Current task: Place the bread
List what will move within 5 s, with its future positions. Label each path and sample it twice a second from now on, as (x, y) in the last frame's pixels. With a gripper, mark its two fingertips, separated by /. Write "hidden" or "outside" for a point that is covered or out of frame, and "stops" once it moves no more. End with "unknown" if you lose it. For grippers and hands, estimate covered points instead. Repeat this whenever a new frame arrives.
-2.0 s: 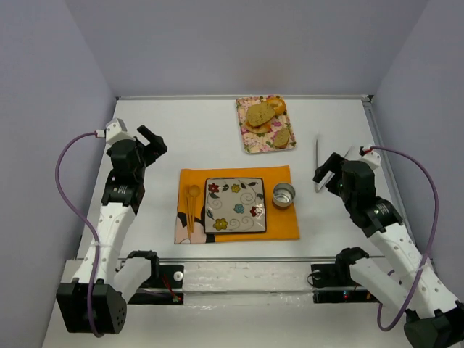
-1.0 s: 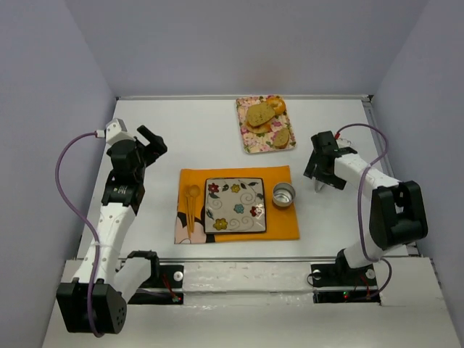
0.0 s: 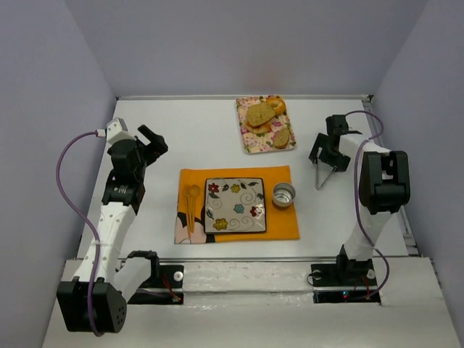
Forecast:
metal tongs: (328, 162) (328, 159) (333, 139) (316, 132) (299, 147) (296, 148) (289, 153) (257, 198) (261, 206) (256, 179) (285, 135)
small bread slice: (281, 138) (281, 138) (281, 138) (281, 138) (281, 138) (281, 137) (270, 141) (222, 189) (228, 205) stops
robot's right gripper: (316, 161)/(337, 170) (320, 156)/(337, 162) (328, 144)/(337, 147) (309, 137)/(320, 139) (294, 149)/(305, 152) (291, 151)/(300, 154) (286, 150)/(291, 151) (257, 202)/(261, 199) (255, 213)/(266, 206) (255, 183)/(266, 179) (280, 135)/(291, 137)

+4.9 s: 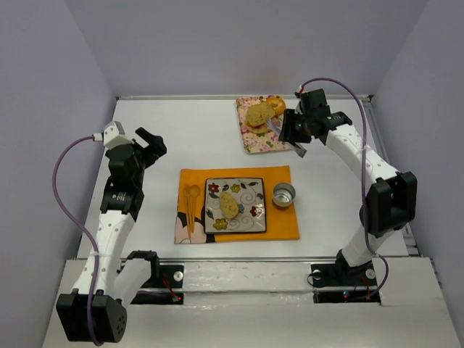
metal tongs: (285, 136) (286, 127) (285, 125) (282, 124) (281, 122) (293, 115) (259, 159) (263, 192) (264, 202) (266, 190) (309, 158)
large bread slice: (260, 114) (260, 114) (259, 114) (256, 113) (256, 112) (264, 100) (217, 149) (223, 190) (228, 206) (226, 209) (225, 210)
robot's right gripper: (279, 139)/(290, 140) (281, 129)/(291, 131) (281, 128)/(291, 130) (278, 126)/(286, 128) (280, 125)/(284, 126) (292, 107)/(297, 108) (260, 161)/(264, 160) (263, 203)/(267, 202) (261, 209)/(270, 207) (262, 194)/(273, 192) (302, 157)/(313, 160)

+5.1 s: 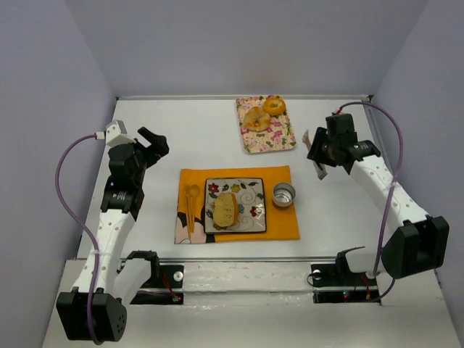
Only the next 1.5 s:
metal tongs: (315, 154) (337, 166) stops
robot's right gripper: (307, 155)/(318, 159) (331, 167)/(349, 175) (338, 144)/(360, 156) (345, 148)/(367, 164)

